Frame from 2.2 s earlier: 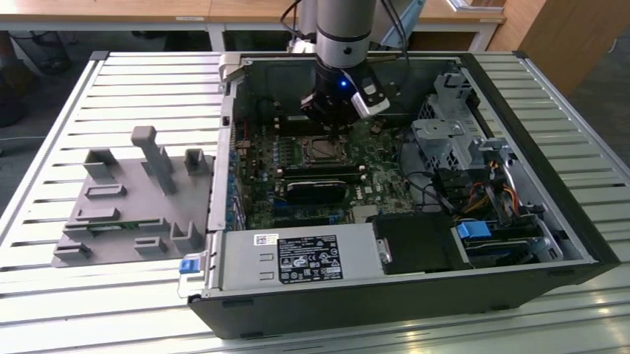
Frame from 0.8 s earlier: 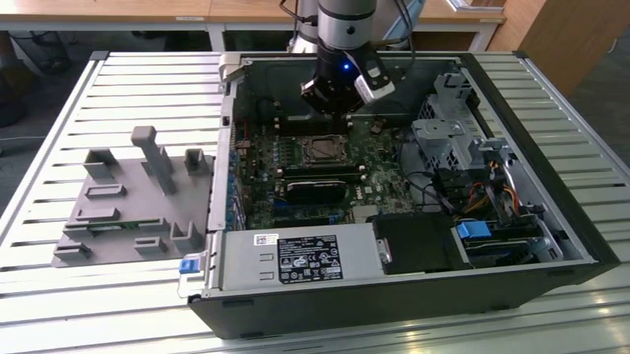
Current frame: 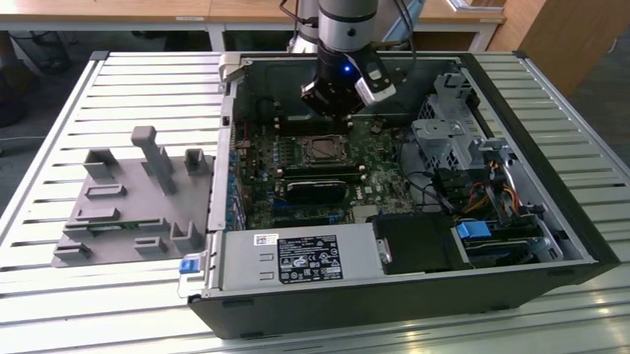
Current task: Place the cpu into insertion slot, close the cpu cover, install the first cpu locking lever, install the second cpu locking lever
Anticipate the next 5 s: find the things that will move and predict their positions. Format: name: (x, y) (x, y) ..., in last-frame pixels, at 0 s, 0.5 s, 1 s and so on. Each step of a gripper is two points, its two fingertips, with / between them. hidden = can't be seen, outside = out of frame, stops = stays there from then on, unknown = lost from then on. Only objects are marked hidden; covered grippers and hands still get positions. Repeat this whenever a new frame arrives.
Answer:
gripper: (335, 135)/(335, 135) (336, 140)/(336, 140) (337, 143)/(337, 143) (338, 146)/(337, 146) (339, 151)/(338, 151) (339, 154)/(339, 154) (339, 156)/(339, 156) (337, 157)/(336, 157) (334, 160)/(333, 160) (325, 161)/(324, 161) (321, 163)/(320, 163)

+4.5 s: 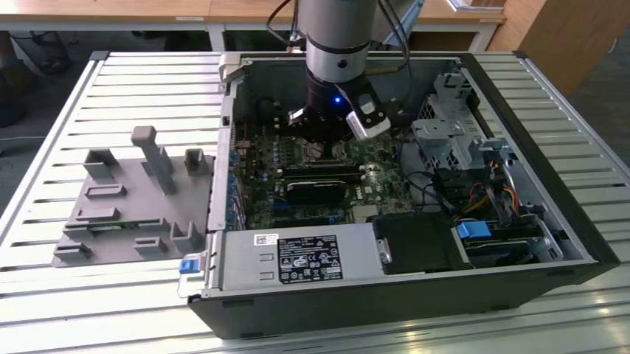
metal cpu locking lever: (330, 153) (327, 155) (325, 156) (325, 157) (323, 158) (323, 159) stops
gripper: (325, 161)/(324, 161) (321, 163)/(320, 163) (320, 165)/(319, 165) (317, 165)/(317, 165) (316, 166)/(315, 166) (314, 167)/(314, 167) (313, 168)/(312, 168) (312, 170)/(312, 170) stops

